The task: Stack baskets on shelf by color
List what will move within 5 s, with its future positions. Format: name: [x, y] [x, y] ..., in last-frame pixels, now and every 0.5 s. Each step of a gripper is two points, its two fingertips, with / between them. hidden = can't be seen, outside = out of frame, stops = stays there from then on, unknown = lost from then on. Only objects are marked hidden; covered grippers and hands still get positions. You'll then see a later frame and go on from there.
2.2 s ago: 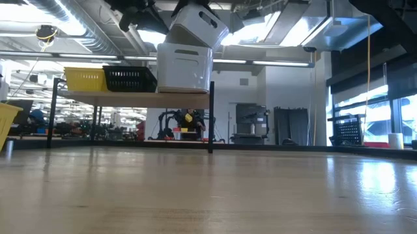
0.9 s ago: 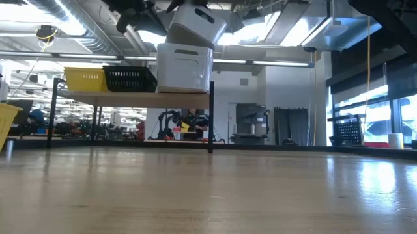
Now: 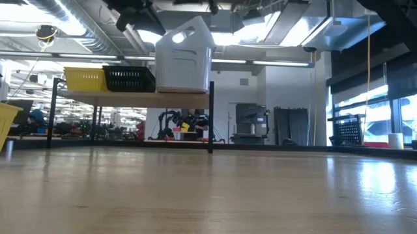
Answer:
white plastic bin: [188, 46] [188, 46] [188, 46] [188, 46] [188, 46] [188, 46] [189, 44] [189, 36] [188, 38] [186, 40] [185, 42]
left gripper: [164, 36]/[166, 33] [158, 31]/[161, 28] [163, 30]/[167, 27] [169, 30]/[174, 27] [175, 30]/[180, 26] [181, 40]/[184, 36] [182, 38]/[184, 35] [182, 27]/[184, 24] stops
right gripper: [171, 0]/[173, 5] [199, 5]/[205, 11] [203, 8]/[209, 15] [207, 11]/[212, 18] [211, 15]/[216, 21] [211, 15]/[216, 22] [211, 16]/[216, 22] [211, 15]/[216, 22] [213, 13]/[217, 19] [214, 11]/[219, 17] [216, 9]/[220, 16]

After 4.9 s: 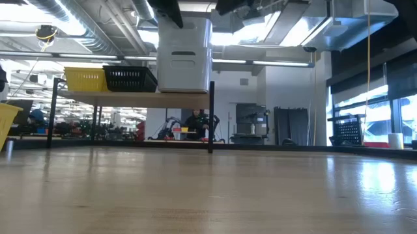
white plastic bin: [185, 42] [185, 42] [184, 43] [185, 45] [185, 45] [186, 45] [185, 45] [184, 47] [184, 50] [183, 53] [183, 64]
left gripper: [181, 29]/[183, 26] [181, 29]/[183, 26] [181, 29]/[183, 26] [180, 27]/[182, 25] [181, 29]/[183, 27] [182, 32]/[184, 30] [180, 32]/[183, 30] [181, 33]/[184, 31] [180, 31]/[183, 29] [179, 27]/[182, 26] [165, 14]/[167, 13]

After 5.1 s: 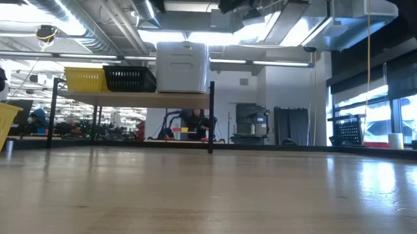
yellow plastic basket: [5, 124] [5, 124] [5, 124] [5, 124] [5, 124] [5, 124] [5, 124] [6, 124] [30, 98] [73, 48] [111, 5]

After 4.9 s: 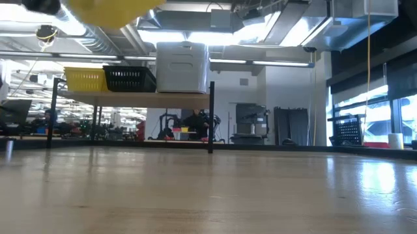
yellow plastic basket: [111, 5] hidden hidden [102, 35] [96, 43] [97, 48] [92, 56] [93, 56] [97, 56] [95, 64] [89, 75]
left gripper: outside outside outside [107, 31]/[108, 28] [104, 38]/[106, 36] [106, 46]/[108, 44] [104, 55]/[105, 53] [104, 55]/[105, 53] [108, 56]/[109, 53] [107, 56]/[109, 55] [104, 43]/[106, 42]

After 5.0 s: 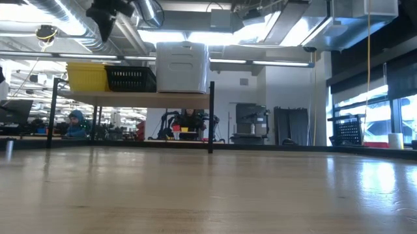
black plastic basket: hidden hidden hidden hidden hidden hidden [375, 60] hidden hidden hidden [174, 4]

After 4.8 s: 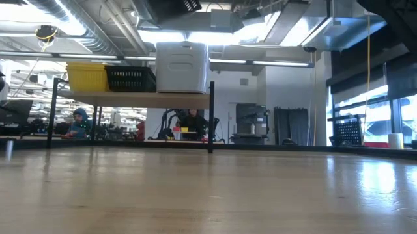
black plastic basket: [172, 5] [176, 3] [177, 6] [178, 6] [178, 7] [178, 8] [179, 9] [179, 10] [179, 10] [179, 10] [176, 12]

